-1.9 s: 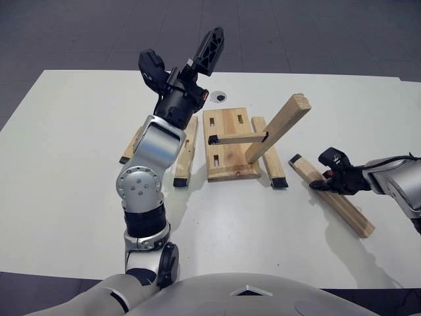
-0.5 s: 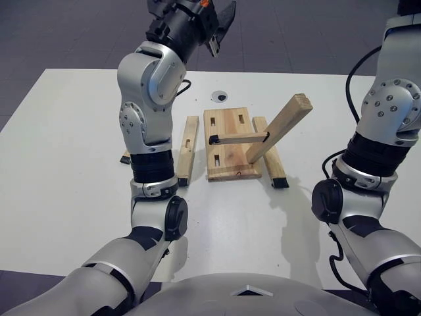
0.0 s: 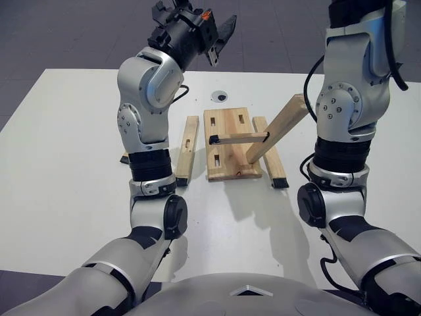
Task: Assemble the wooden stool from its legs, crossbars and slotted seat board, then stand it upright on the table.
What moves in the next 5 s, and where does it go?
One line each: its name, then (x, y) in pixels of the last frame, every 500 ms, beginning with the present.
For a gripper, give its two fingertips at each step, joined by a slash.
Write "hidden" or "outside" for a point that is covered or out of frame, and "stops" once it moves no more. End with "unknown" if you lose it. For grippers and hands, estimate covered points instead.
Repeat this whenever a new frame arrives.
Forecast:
wooden stool leg: hidden (222, 3) (214, 3) (240, 1) (254, 14) (263, 27) (269, 28) (276, 28) (281, 30) (283, 32) (212, 39)
wooden stool leg: (279, 128) (279, 128) (281, 128) (285, 128) (293, 127) stops
thin wooden crossbar: (239, 138) (239, 138) (241, 138) (247, 138) (254, 141) stops
left gripper: (193, 3)/(236, 15) (186, 0)/(231, 11) (178, 0)/(222, 8) (195, 0)/(224, 7) (193, 0)/(232, 19) (189, 0)/(237, 31) (189, 0)/(237, 31) (196, 0)/(238, 29) (217, 0)/(241, 24) (243, 0)/(244, 17) (189, 6)/(189, 11)
right gripper: outside outside (224, 0)/(263, 0) (222, 0)/(257, 0) (234, 15)/(267, 21) (241, 29)/(273, 36) (247, 30)/(282, 39) (254, 30)/(288, 40) (258, 32)/(292, 43) (263, 35)/(298, 47) (280, 73)/(312, 66)

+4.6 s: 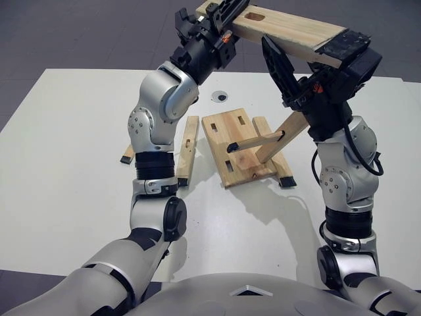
wooden stool leg: (283, 33) (194, 40) (105, 47) (109, 70) (123, 98) (122, 99) (128, 100) (149, 110) (169, 124) (173, 127) (173, 127)
slotted wooden seat board: (239, 147) (239, 147) (239, 147) (230, 146) (227, 145) stops
wooden stool leg: (295, 126) (295, 126) (295, 126) (278, 132) (273, 134) stops
thin wooden crossbar: (256, 142) (256, 142) (256, 142) (237, 142) (232, 142) stops
left gripper: (248, 0)/(245, 15) (174, 8)/(175, 11) (99, 16)/(106, 6) (102, 44)/(112, 39) (114, 78)/(121, 73) (112, 79)/(119, 73) (118, 80)/(126, 75) (142, 89)/(151, 85) (163, 103)/(174, 99) (165, 107)/(176, 102) (165, 108)/(176, 103)
right gripper: (264, 36)/(299, 47) (284, 83)/(315, 71) (303, 130)/(332, 94) (267, 153)/(290, 117) (312, 107)/(354, 72) (284, 72)/(319, 56) (307, 30)/(343, 28) (340, 55)/(379, 46) (276, 154)/(303, 131) (238, 181)/(258, 157) (232, 183)/(253, 161)

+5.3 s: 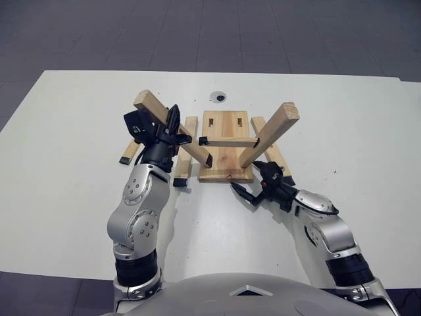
wooden stool leg: (173, 128) (174, 128) (181, 128) (186, 128) (188, 128) (193, 127) (197, 125) (199, 123) (203, 122) (207, 123) (210, 124)
slotted wooden seat board: (226, 145) (225, 145) (228, 146) (230, 147) (231, 148) (233, 148) (234, 148) (236, 147) (238, 145) (240, 145) (242, 145)
wooden stool leg: (270, 134) (266, 134) (268, 132) (268, 134) (266, 137) (266, 139) (267, 139) (269, 138) (275, 135) (282, 134) (286, 133)
thin wooden crossbar: (228, 142) (226, 141) (228, 137) (229, 137) (227, 139) (228, 140) (230, 140) (232, 138) (238, 137) (243, 137) (247, 137)
left gripper: (165, 108)/(176, 105) (167, 107)/(178, 104) (177, 108)/(188, 106) (182, 108)/(194, 108) (185, 109)/(197, 108) (190, 107)/(204, 108) (193, 107)/(209, 108) (192, 107)/(212, 111) (190, 101)/(221, 107) (203, 94)/(241, 103) (205, 61)/(251, 73)
right gripper: (231, 182)/(253, 161) (228, 182)/(250, 161) (255, 156)/(281, 131) (264, 130)/(297, 101) (261, 104)/(301, 71) (252, 107)/(289, 75) (246, 117)/(279, 86) (264, 62)/(307, 34) (289, 11)/(339, 0) (309, 1)/(358, 0) (321, 0)/(366, 0)

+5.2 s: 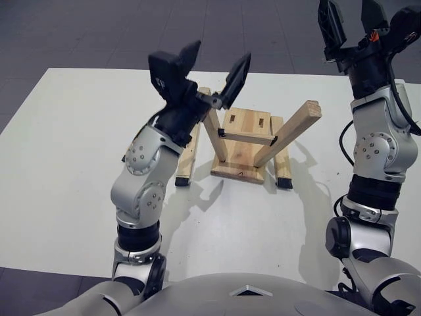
wooden stool leg: (211, 124) (210, 124) (213, 123) (217, 133) (225, 151) (224, 151) (221, 142) (219, 133) (216, 120) (216, 120) (217, 116)
slotted wooden seat board: (243, 145) (241, 144) (245, 144) (244, 148) (243, 154) (243, 154) (243, 149) (242, 143) (241, 136) (241, 136) (244, 133)
wooden stool leg: (288, 133) (286, 133) (288, 135) (292, 138) (303, 144) (303, 144) (298, 135) (294, 128) (288, 122) stops
thin wooden crossbar: (247, 137) (245, 137) (247, 137) (251, 143) (261, 155) (261, 155) (257, 146) (254, 138) (249, 130) (249, 130) (251, 126)
left gripper: (200, 41)/(250, 53) (194, 0)/(253, 4) (210, 22)/(258, 38) outside (166, 77)/(209, 81) (86, 0)/(139, 0) (105, 0)/(161, 0) (126, 0)/(184, 0) (160, 1)/(212, 0) (193, 0)/(243, 0) (209, 14)/(258, 25)
right gripper: (324, 0)/(367, 0) (337, 0)/(380, 0) (340, 0)/(380, 1) (343, 0)/(381, 2) (335, 13)/(370, 2) (314, 44)/(342, 0) (260, 104)/(278, 61) (216, 138)/(230, 96) (217, 74)/(249, 24) outside outside

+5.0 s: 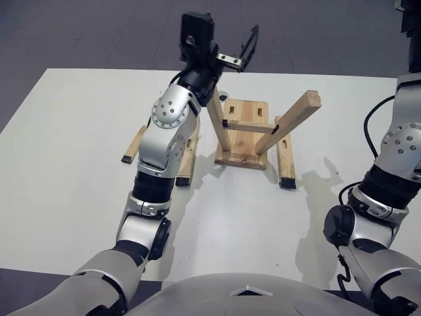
wooden stool leg: (217, 116) (218, 113) (223, 112) (231, 113) (227, 111) (228, 110) (230, 103) (231, 93) (233, 84) stops
slotted wooden seat board: (244, 133) (245, 132) (248, 131) (253, 132) (252, 132) (254, 131) (256, 128) (259, 124) (263, 121) stops
wooden stool leg: (289, 122) (288, 120) (293, 120) (302, 120) (297, 121) (298, 120) (295, 116) (291, 112) (287, 108) (285, 108) (284, 108)
thin wooden crossbar: (251, 126) (250, 124) (255, 124) (263, 125) (259, 124) (260, 123) (260, 117) (259, 110) (257, 103) stops
wooden stool leg with black tip: (284, 151) (284, 151) (287, 152) (291, 152) (292, 152) (292, 152) (293, 152) (294, 152) (295, 153) stops
left gripper: (209, 14)/(258, 25) (203, 6)/(254, 20) (195, 27)/(244, 41) (186, 68)/(229, 78) (162, 73)/(209, 78) (154, 84)/(197, 84) (154, 87)/(196, 85) (155, 85)/(197, 83) (156, 84)/(198, 82) (123, 80)/(168, 71) (112, 83)/(157, 70)
right gripper: outside outside outside (318, 107)/(382, 111) (342, 108)/(396, 119) (349, 118)/(397, 133) (344, 117)/(392, 132) (337, 113)/(386, 126) (331, 108)/(381, 120) (315, 85)/(368, 79) (299, 73)/(343, 62)

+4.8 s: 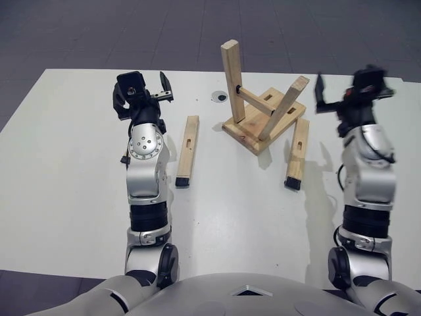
wooden stool leg: (233, 81) (233, 81) (234, 81) (234, 81) (226, 90) (212, 118) (218, 119) (247, 127) (247, 127) (284, 123) (301, 117)
slotted wooden seat board: (264, 120) (264, 120) (264, 119) (264, 119) (257, 126) (243, 139) (244, 138) (251, 136) (251, 136) (265, 130) (272, 126)
wooden stool leg: (284, 108) (284, 108) (286, 107) (286, 107) (279, 116) (282, 131) (287, 128) (310, 115) (310, 115) (327, 99) (332, 91)
thin wooden crossbar: (256, 101) (256, 101) (258, 101) (257, 101) (249, 110) (245, 132) (250, 132) (276, 128) (276, 128) (300, 118) (310, 111)
wooden stool leg with black tip: (297, 153) (297, 153) (297, 153) (298, 154) (299, 154) (299, 154) (299, 154) (299, 154) (299, 154) (314, 157) (321, 157)
left gripper: (118, 83)/(162, 71) (103, 83)/(149, 68) (106, 84)/(150, 70) (109, 85)/(152, 71) (111, 86)/(155, 73) (110, 84)/(155, 72) (110, 84)/(155, 72) (112, 86)/(156, 73) (112, 85)/(155, 73) (113, 85)/(156, 73) (117, 89)/(160, 77)
right gripper: (320, 73)/(372, 65) (269, 73)/(298, 58) (274, 80)/(306, 68) (277, 88)/(308, 78) (276, 104)/(294, 91) (281, 124)/(288, 97) (255, 110)/(267, 74) (268, 90)/(292, 58) (190, 132)/(205, 92) (212, 127)/(233, 97) (201, 116)/(230, 101)

